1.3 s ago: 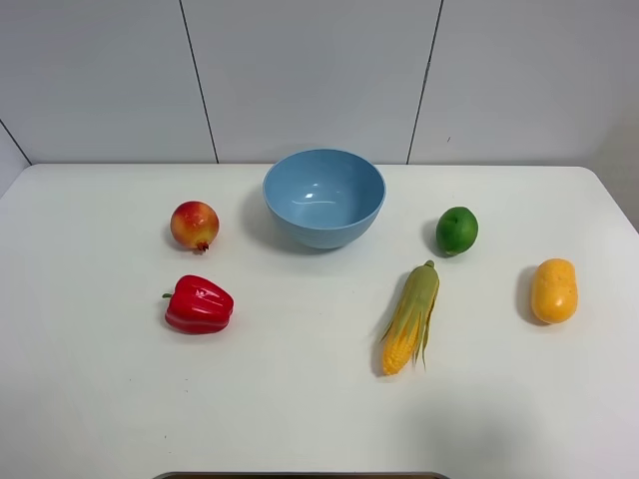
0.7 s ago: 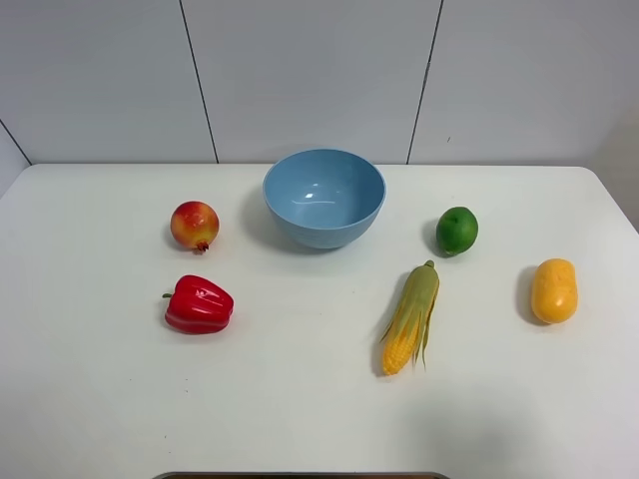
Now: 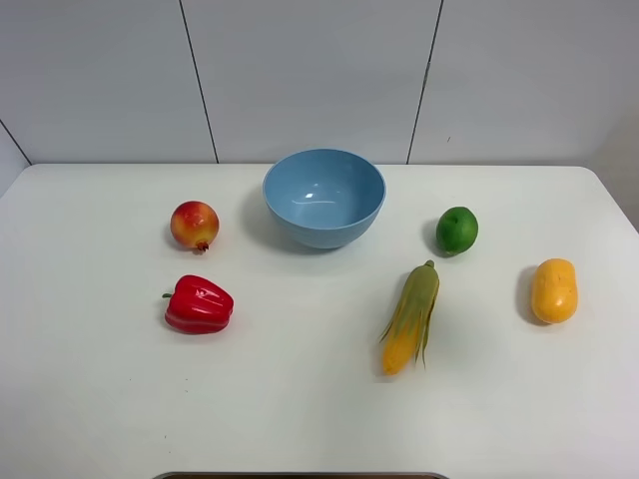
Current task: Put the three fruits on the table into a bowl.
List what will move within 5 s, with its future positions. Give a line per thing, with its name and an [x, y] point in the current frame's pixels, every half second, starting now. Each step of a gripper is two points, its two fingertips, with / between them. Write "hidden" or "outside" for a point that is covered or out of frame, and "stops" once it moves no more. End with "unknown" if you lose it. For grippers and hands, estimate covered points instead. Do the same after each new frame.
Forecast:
right gripper: outside outside outside [579, 260]/[637, 282] [561, 266]/[626, 287] [543, 272]/[612, 293] [525, 278]/[598, 298] [520, 283]/[587, 298] [516, 287]/[575, 298] [515, 291]/[568, 297] [516, 291]/[566, 297]

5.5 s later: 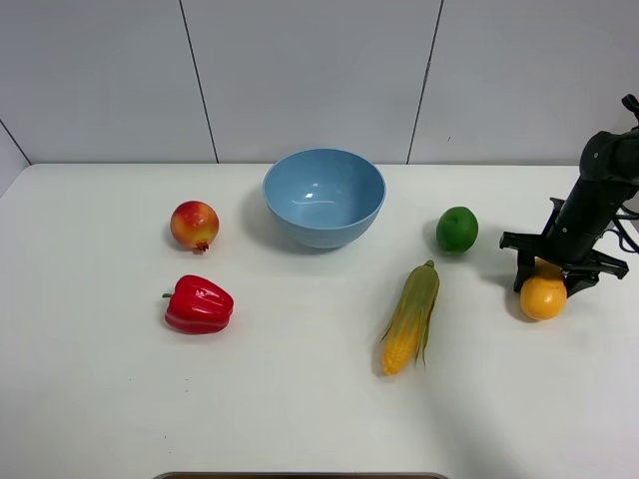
yellow mango: [544, 289] [561, 238] [538, 182] [410, 134] [346, 162] [330, 196] [327, 206] stops
right gripper: [516, 291]/[566, 297] [530, 236]/[583, 243] [505, 176]/[561, 183] [380, 129]/[432, 128] [317, 159]/[366, 152] [307, 170]/[361, 164] [372, 143]/[434, 142] [452, 151]/[518, 150] [444, 177]/[506, 176] [433, 201]/[493, 201] [427, 225]/[484, 225]

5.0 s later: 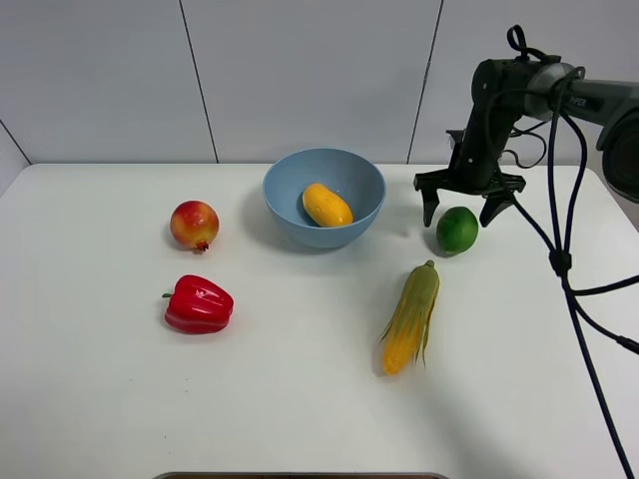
green lime: [456, 231] [456, 231] [456, 231] [456, 232] [456, 232] [462, 196] [433, 141] [351, 149] [334, 182] [327, 196] [319, 211]
right gripper: [426, 227]/[483, 227] [426, 240]/[479, 239] [428, 250]/[475, 249] [432, 250]/[471, 249] [432, 250]/[471, 249] [436, 213]/[478, 213] [403, 156]/[449, 153] [324, 164]/[367, 155] [309, 198]/[350, 187] [340, 159]/[389, 143] [371, 120]/[427, 98]

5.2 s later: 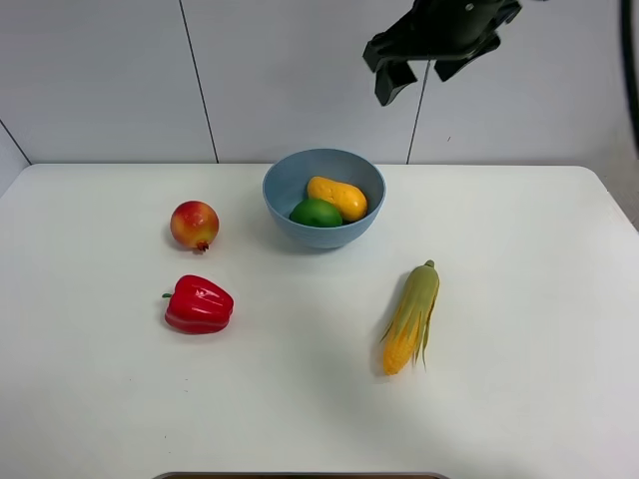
right gripper: [383, 105]/[442, 81] [426, 53]/[497, 23] outside outside outside outside outside outside outside outside outside

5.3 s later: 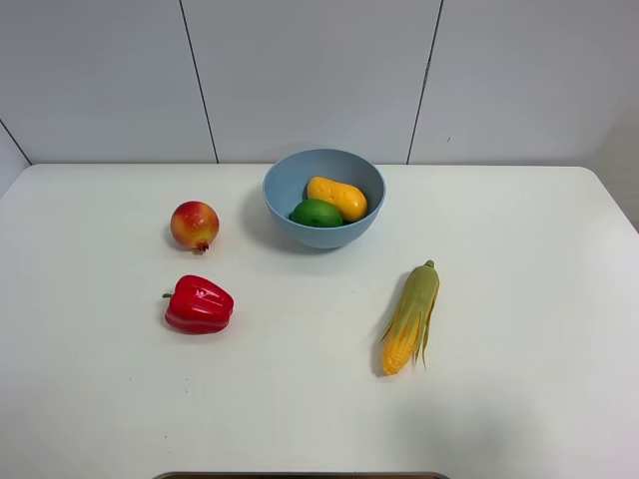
red-yellow pomegranate: [195, 226] [195, 226] [195, 226] [195, 226] [195, 226] [195, 226] [195, 226] [192, 227] [188, 228] [179, 221] [176, 204]
left gripper: outside outside [38, 171]/[96, 169] [120, 168]/[183, 168] [154, 207]/[214, 203] [162, 217]/[218, 216] [171, 227]/[223, 229] [170, 230]/[221, 234] [167, 231]/[218, 236] [158, 224]/[209, 232] [153, 205]/[206, 216]

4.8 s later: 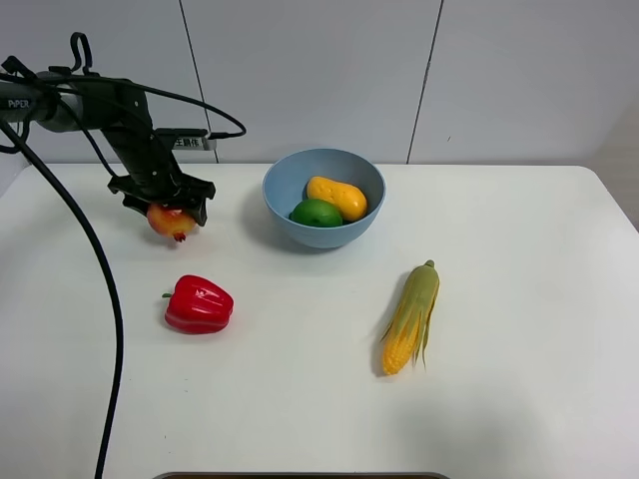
red-yellow pomegranate: [172, 214] [180, 193] [194, 176] [253, 146] [302, 136] [309, 177] [301, 184] [296, 189] stops
left gripper: [150, 216]/[202, 226] [157, 193]/[211, 205] [170, 176]/[226, 187] [229, 147]/[287, 154] [278, 137]/[335, 142] [282, 168]/[337, 176] [260, 143]/[323, 155] [217, 135]/[281, 149] [122, 173]/[167, 179] [27, 211]/[54, 209] outside

